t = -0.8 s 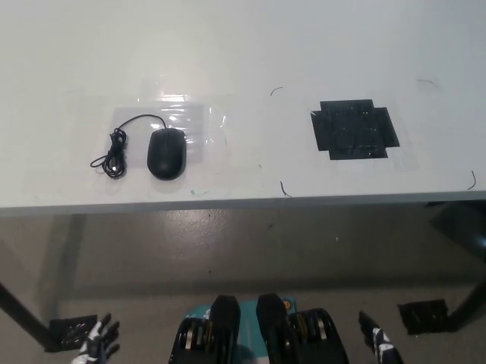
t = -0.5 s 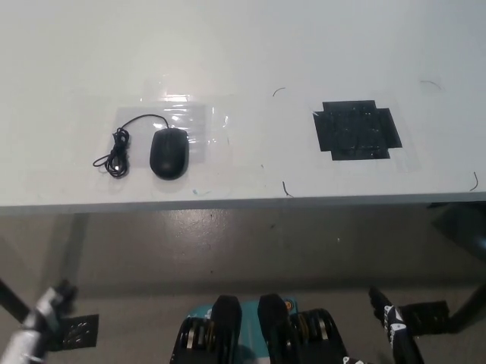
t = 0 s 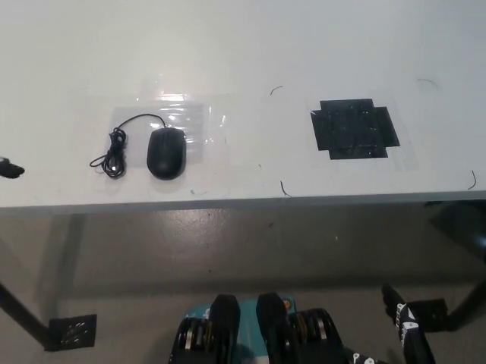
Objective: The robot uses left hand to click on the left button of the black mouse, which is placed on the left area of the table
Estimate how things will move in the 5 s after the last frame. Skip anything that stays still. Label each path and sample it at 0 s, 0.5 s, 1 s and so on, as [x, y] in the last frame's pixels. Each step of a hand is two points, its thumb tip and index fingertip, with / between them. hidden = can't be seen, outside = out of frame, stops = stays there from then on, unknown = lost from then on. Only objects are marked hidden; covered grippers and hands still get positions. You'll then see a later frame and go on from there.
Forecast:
left robot hand: [23, 170]/[15, 176] [100, 77]/[93, 110] [157, 25]/[144, 63] [181, 36]/[155, 62] [181, 67]/[153, 89] [178, 91]/[148, 110] [181, 106]/[149, 126] [187, 115]/[154, 137] [187, 116]/[154, 138] [187, 119]/[154, 139] [176, 68]/[147, 82]
right robot hand: [342, 349]/[385, 286] [343, 352]/[385, 288] [344, 354]/[387, 290] [350, 357]/[393, 292] [354, 357]/[396, 291] [354, 354]/[397, 288] [354, 353]/[396, 287] [355, 353]/[397, 287] [354, 350]/[397, 286] [352, 345]/[394, 279] [351, 347]/[393, 281]

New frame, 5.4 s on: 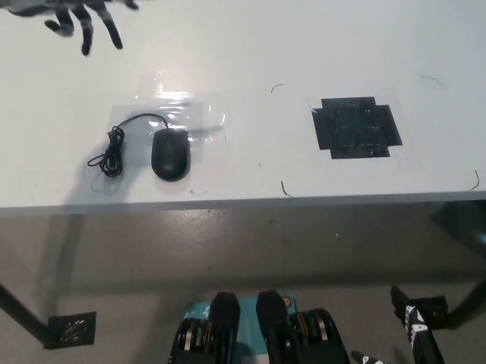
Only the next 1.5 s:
left robot hand: [161, 0]/[137, 8] [155, 124]/[144, 170] [185, 338]/[194, 353] [164, 338]/[174, 350]
right robot hand: [352, 353]/[393, 287] [361, 362]/[395, 303] [368, 362]/[393, 323] [368, 362]/[391, 331]

